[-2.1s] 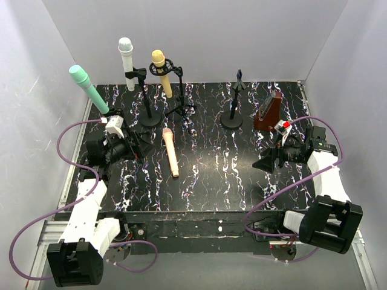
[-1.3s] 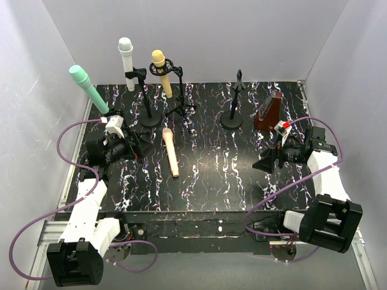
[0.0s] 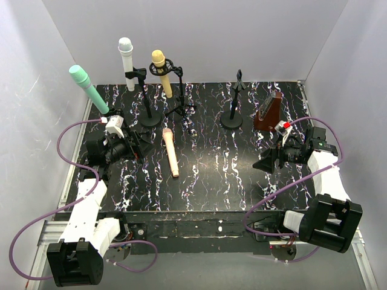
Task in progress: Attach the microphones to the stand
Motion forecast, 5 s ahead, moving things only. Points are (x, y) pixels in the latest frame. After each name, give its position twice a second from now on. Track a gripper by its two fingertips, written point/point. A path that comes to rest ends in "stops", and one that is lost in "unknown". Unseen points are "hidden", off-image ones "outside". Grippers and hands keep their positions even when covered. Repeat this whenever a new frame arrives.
black round-base microphone stand: (233, 105) (233, 105) (233, 105) (233, 105) (233, 105) (233, 105) (233, 105) (229, 114) (217, 139) (215, 170) (217, 173)
robot's right gripper: (253, 165)/(261, 155) (253, 164)/(261, 155) (253, 165)/(261, 155) (260, 151)/(269, 139) (255, 123)/(266, 111) (236, 76)/(256, 73) (235, 75)/(249, 75) (238, 75)/(241, 74) (224, 97)/(226, 95) (214, 139)/(214, 136) (214, 145)/(214, 142)

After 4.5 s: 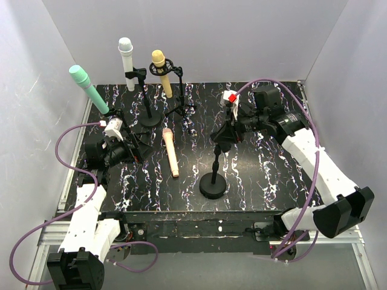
robot's left gripper: (142, 149)/(155, 148) (142, 149)/(155, 148) (142, 149)/(155, 148) (142, 149)/(155, 148) (142, 149)/(155, 148) (142, 149)/(155, 148) (142, 150)/(155, 148) (144, 151)/(156, 148) (155, 159)/(169, 156) (165, 160)/(183, 160) (162, 162)/(182, 160)
robot's right gripper: (214, 139)/(214, 137) (214, 146)/(215, 142) (219, 157)/(219, 142) (230, 162)/(228, 142) (241, 163)/(239, 140) (249, 160)/(251, 138) (250, 161)/(255, 144) (248, 164)/(254, 151) (250, 163)/(257, 150) stops

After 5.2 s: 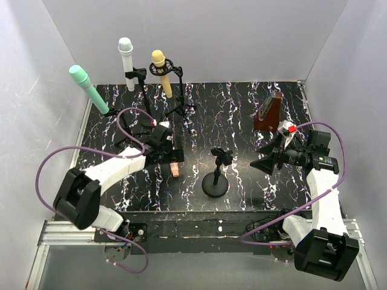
pink microphone: (171, 152) (171, 152) (170, 153) (170, 153) (168, 155) (174, 150) (179, 147) (182, 148) (184, 149) stops
robot's left gripper: (165, 160)/(184, 158) (163, 149)/(180, 146) (167, 158)/(176, 156) (167, 160)/(176, 159) (166, 164)/(171, 164) (171, 156)/(176, 157) (178, 156)/(182, 159) (179, 156)/(183, 159) (181, 157)/(185, 161) stops

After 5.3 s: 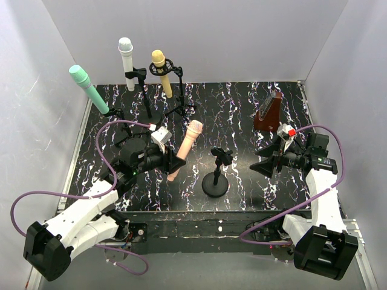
pink microphone: (186, 149) (186, 150) (186, 149) (187, 148) (191, 147) (194, 145) (196, 143) (197, 144) (198, 144) (203, 141) (206, 142)
robot's left gripper: (183, 158)/(186, 161) (183, 158)/(187, 162) (184, 157)/(187, 161) (185, 157)/(188, 160) (187, 156)/(190, 160) (191, 155)/(193, 160) (193, 149)/(194, 155) (193, 150)/(194, 157) (194, 151)/(195, 157) (198, 148)/(199, 154) (202, 149)/(203, 155)
robot's right gripper: (250, 166)/(256, 153) (250, 166)/(255, 153) (250, 166)/(255, 153) (250, 166)/(255, 152) (252, 163)/(255, 147) (252, 161)/(256, 142) (241, 168)/(241, 147) (239, 173)/(237, 150) (235, 171)/(233, 149) (229, 171)/(226, 150) (223, 170)/(222, 152)

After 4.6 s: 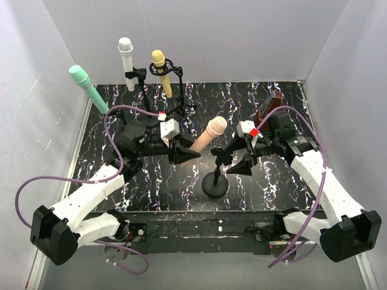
pink microphone: (204, 140) (207, 142) (209, 143) (212, 146) (216, 149) (219, 152) stops
robot's left gripper: (200, 148)/(201, 154) (202, 150)/(203, 156) (204, 150)/(204, 156) (212, 157)/(211, 163) (214, 159)/(213, 165) (214, 159)/(214, 165) (212, 159)/(212, 165) (212, 153)/(213, 167) (203, 143)/(207, 167) (186, 146)/(194, 169) (184, 146)/(195, 166)
robot's right gripper: (226, 171)/(223, 152) (223, 169)/(221, 153) (223, 165)/(222, 158) (223, 168)/(222, 159) (224, 172)/(222, 160) (225, 170)/(224, 161) (226, 170)/(224, 161) (228, 175)/(224, 159) (233, 176)/(231, 156) (241, 174)/(242, 155) (246, 173)/(250, 155)

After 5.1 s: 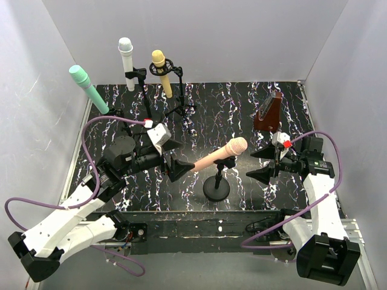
pink microphone: (220, 154) (220, 154) (220, 154) (220, 154) (220, 154) (220, 154) (220, 154) (220, 154) (220, 154) (209, 147) (176, 123)
black round-base microphone stand: (218, 178) (218, 178) (218, 178) (218, 178) (218, 178) (218, 178) (218, 178) (218, 178) (218, 178) (207, 169) (177, 141)
robot's left gripper: (184, 146)/(195, 165) (183, 143)/(195, 162) (188, 145)/(198, 165) (198, 143)/(205, 165) (199, 143)/(206, 165) (200, 142)/(207, 164) (205, 142)/(211, 164) (218, 145)/(219, 166) (226, 153)/(226, 168) (223, 151)/(224, 160) (179, 118)/(184, 125)

